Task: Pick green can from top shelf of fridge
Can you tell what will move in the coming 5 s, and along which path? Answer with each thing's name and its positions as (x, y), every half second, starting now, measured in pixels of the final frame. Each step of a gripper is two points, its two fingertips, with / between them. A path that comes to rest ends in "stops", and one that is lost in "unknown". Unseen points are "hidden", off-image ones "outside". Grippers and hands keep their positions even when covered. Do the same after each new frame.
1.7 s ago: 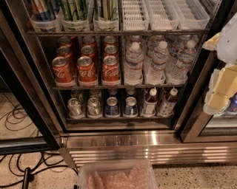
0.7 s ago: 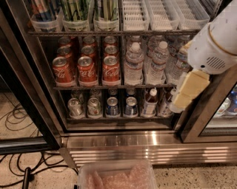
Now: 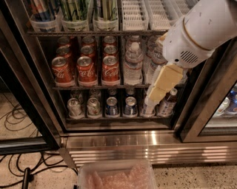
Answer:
robot gripper: (148, 103)/(157, 41) (123, 91)/(144, 29) (95, 76)/(134, 21) (92, 69)/(134, 13) (90, 66)/(134, 12) (85, 58)/(135, 8) (83, 53)/(136, 4) (82, 49)/(137, 2) (81, 44)/(139, 1) (85, 37)/(150, 0) (85, 33)/(152, 0)

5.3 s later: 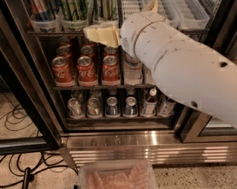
robot gripper: (84, 31)/(153, 0) (87, 20)/(136, 0) (89, 8)/(120, 0) (86, 12)/(126, 0) (86, 14)/(133, 0) (86, 14)/(127, 1) (87, 13)/(121, 2) (87, 11)/(120, 1) (89, 8)/(119, 0) (90, 6)/(118, 0) (90, 6)/(118, 0)

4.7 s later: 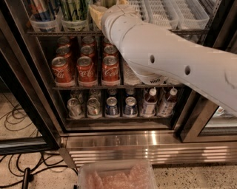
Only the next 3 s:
green can: (106, 9) (106, 9) (101, 6) (94, 2) (87, 8) (86, 24) (101, 53)
robot gripper: (90, 6)/(118, 0) (90, 6)/(118, 0) (84, 4)/(113, 0) (75, 1)/(105, 0) (68, 13)/(98, 4) (69, 35)/(98, 18) (85, 64)/(113, 46)

